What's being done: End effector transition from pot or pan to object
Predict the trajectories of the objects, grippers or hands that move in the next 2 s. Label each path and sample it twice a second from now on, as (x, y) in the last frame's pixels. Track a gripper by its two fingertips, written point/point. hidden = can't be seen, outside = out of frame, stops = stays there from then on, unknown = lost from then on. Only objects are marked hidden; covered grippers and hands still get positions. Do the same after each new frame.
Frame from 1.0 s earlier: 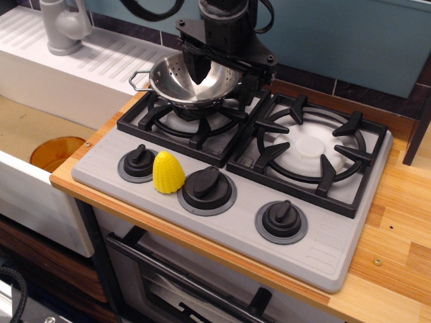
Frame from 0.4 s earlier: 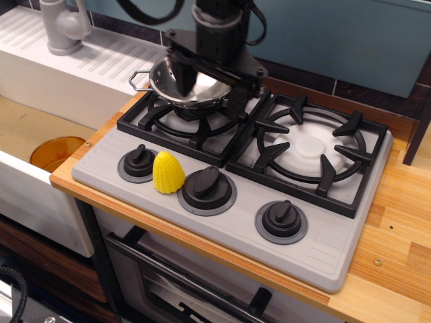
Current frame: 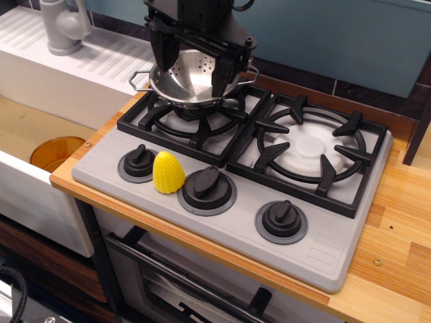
black robot gripper: (165, 72)/(217, 97) (122, 92)/(175, 119) (137, 108)/(186, 133) (140, 123)/(188, 147) (136, 138)/(186, 161)

